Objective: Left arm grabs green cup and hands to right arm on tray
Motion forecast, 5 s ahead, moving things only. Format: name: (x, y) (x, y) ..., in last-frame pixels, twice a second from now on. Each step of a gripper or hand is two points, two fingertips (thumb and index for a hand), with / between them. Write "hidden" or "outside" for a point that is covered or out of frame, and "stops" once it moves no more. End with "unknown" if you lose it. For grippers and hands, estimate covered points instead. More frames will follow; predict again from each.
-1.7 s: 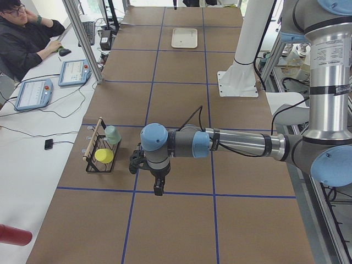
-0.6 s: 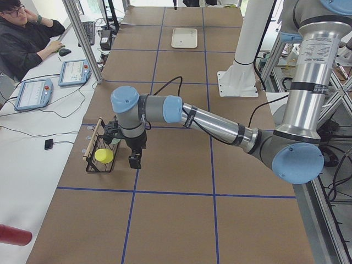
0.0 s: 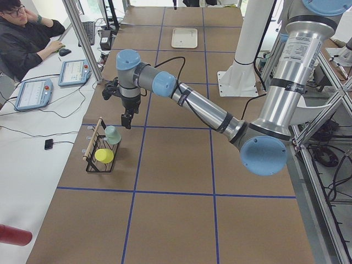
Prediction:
black computer mouse: (65, 52) (65, 52) (66, 52) (68, 52) (72, 53) (76, 54) (78, 54) (78, 54) (78, 54) (80, 54) (82, 53)
hand on the right: (58, 42)/(63, 45) (58, 43)/(64, 46) (58, 44)/(64, 46) (58, 45)/(64, 47) (58, 50)/(63, 52) (57, 55)/(62, 57) (58, 57)/(63, 59) (63, 56)/(69, 59) (71, 55)/(77, 58) (71, 53)/(77, 54) (71, 51)/(77, 52)
robot's left gripper: (129, 129)/(136, 115) (129, 118)/(134, 103) (122, 122)/(125, 108) (119, 128)/(120, 113) (122, 128)/(122, 114) (122, 131)/(122, 118) (121, 136)/(121, 123) (118, 133)/(119, 121) (116, 132)/(119, 120) (117, 136)/(120, 125) (115, 137)/(118, 125)

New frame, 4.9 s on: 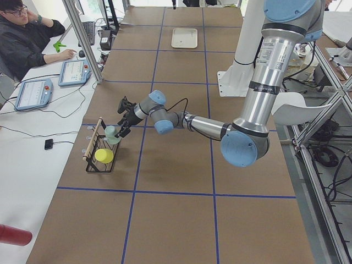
pale green cup: (112, 135) (112, 135) (112, 135) (112, 135) (112, 135) (112, 135) (111, 134) (111, 134) (110, 132) (110, 130) (109, 128)
hand on the right: (70, 51)/(76, 52) (73, 52)/(79, 53) (76, 52)/(82, 54) (70, 50)/(76, 51) (61, 46)/(66, 48) (56, 44)/(60, 46) (57, 45)/(61, 46) (57, 45)/(62, 47) (58, 45)/(64, 47) stops
robot's left gripper: (116, 136)/(119, 125) (113, 138)/(115, 127) (110, 138)/(113, 127) (108, 137)/(111, 126) (108, 138)/(110, 127) (107, 138)/(110, 127) (107, 138)/(109, 128) (106, 137)/(107, 128) (103, 135)/(105, 127) (103, 133)/(105, 124) (103, 130)/(105, 121)

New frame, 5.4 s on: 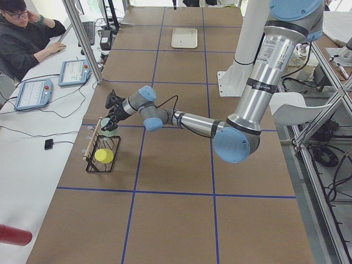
pale green cup: (109, 127) (107, 125) (106, 122) (106, 112) (106, 102) (114, 87) (126, 70) (136, 54) (145, 42) (149, 37) (150, 36)
robot's left gripper: (103, 130)/(104, 121) (100, 128)/(102, 119) (98, 125)/(101, 116) (96, 117)/(99, 109) (97, 108)/(98, 98) (109, 93)/(106, 82) (123, 77)/(118, 67) (134, 60)/(129, 51) (145, 47)/(140, 38) (151, 41)/(145, 33) (151, 42)/(146, 35)
robot's right gripper: (176, 11)/(175, 7) (175, 11)/(175, 7) (175, 10)/(174, 7) (173, 8)/(172, 5) (171, 7)/(170, 3) (169, 6)/(167, 3) (167, 8)/(164, 4) (166, 9)/(163, 5) (165, 8)/(162, 5) (162, 9)/(159, 6) (152, 9)/(149, 7)

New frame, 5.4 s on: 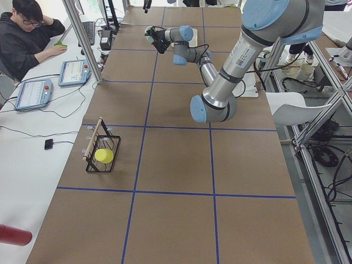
pale green cup: (151, 34) (152, 32) (154, 29) (152, 32) (145, 42) (146, 43) (147, 43) (148, 39) (150, 40) (152, 42) (156, 42)
robot's left gripper: (151, 43)/(146, 35) (152, 40)/(146, 33) (154, 35)/(149, 27) (151, 42)/(145, 34) (145, 52)/(138, 45) (145, 52)/(138, 45) (147, 53)/(139, 46) (150, 49)/(141, 43) (151, 49)/(143, 44) (154, 51)/(145, 46) (158, 51)/(150, 46)
robot's right gripper: (146, 14)/(145, 11) (147, 23)/(148, 23) (149, 23)/(151, 27) (153, 25)/(154, 30) (158, 30)/(158, 36) (162, 35)/(162, 43) (163, 32)/(163, 41) (163, 33)/(163, 42) stops

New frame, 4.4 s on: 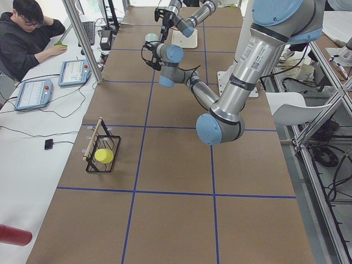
pale green cup: (152, 42) (155, 42) (159, 43) (162, 43) (163, 42) (164, 42) stops
robot's left gripper: (153, 51)/(145, 46) (158, 51)/(150, 46) (161, 52)/(153, 47) (164, 52)/(156, 47) (165, 53)/(156, 48) (165, 51)/(157, 46) stops
robot's right gripper: (163, 34)/(163, 43) (163, 35)/(163, 43) (163, 36)/(163, 43) (163, 37)/(163, 44) (163, 38)/(164, 45) (163, 39)/(163, 45) (163, 39)/(163, 45) (163, 42)/(163, 44) stops

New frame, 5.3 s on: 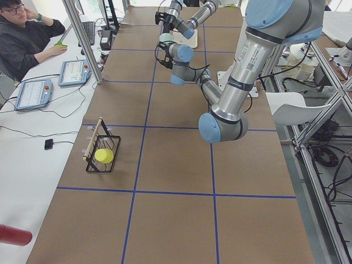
pale green cup: (166, 41) (165, 41) (164, 42) (159, 40) (151, 34) (152, 27) (154, 21) (165, 21) (175, 22) (179, 24) (183, 27)
robot's left gripper: (168, 50)/(159, 45) (170, 51)/(158, 45) (170, 52)/(158, 45) (170, 53)/(158, 46) (169, 53)/(158, 46) (167, 54)/(156, 46) (164, 58)/(155, 46) (159, 62)/(153, 48) (154, 67)/(149, 53) (153, 69)/(148, 55) (153, 71)/(148, 57)
robot's right gripper: (163, 43)/(163, 44) (163, 43)/(163, 44) (163, 43)/(163, 44) (160, 42)/(160, 43) (146, 33)/(146, 33) (141, 24)/(141, 24) (153, 17)/(153, 17) (166, 15)/(166, 15) (174, 18)/(174, 17) (178, 19)/(178, 19) (181, 24)/(181, 24)

